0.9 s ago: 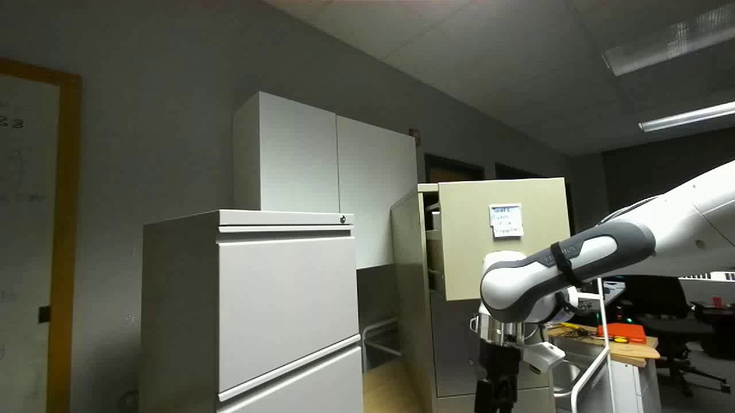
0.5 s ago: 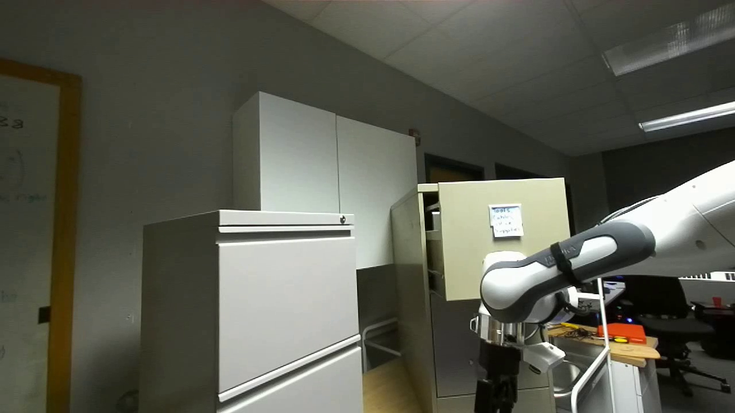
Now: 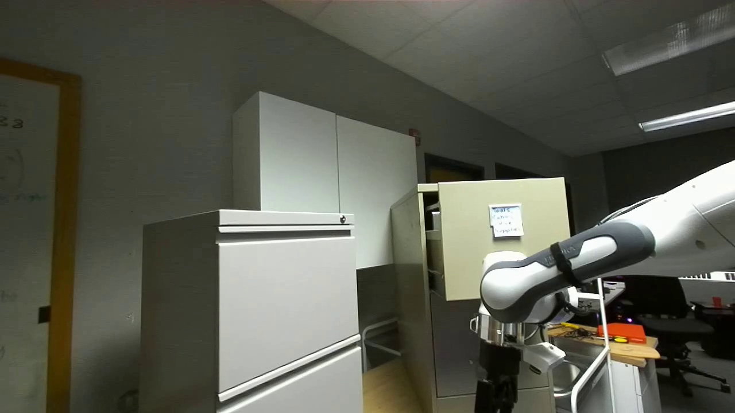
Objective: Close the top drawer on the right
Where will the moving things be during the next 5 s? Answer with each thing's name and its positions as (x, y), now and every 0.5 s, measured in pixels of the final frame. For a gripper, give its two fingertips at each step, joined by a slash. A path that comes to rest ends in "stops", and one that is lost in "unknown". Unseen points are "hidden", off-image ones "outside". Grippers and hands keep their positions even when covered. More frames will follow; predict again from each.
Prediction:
gripper: outside (484, 412)/outside (457, 379)/(446, 388) (453, 323)/(453, 323) (455, 280)/(454, 280) (466, 257)/(466, 257) (455, 270)/(454, 270) (433, 276)/(433, 276) (406, 277)/(406, 277) (404, 270)/(404, 270) (394, 284)/(393, 284)

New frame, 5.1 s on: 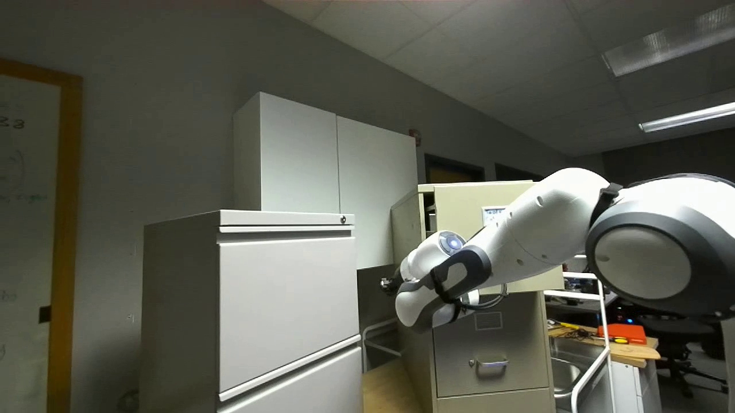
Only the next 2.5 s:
gripper: (390, 291)/(389, 291) (366, 333)/(365, 333) (391, 307)/(390, 307) (444, 274)/(444, 274) (468, 252)/(468, 252) (466, 251)/(466, 250)

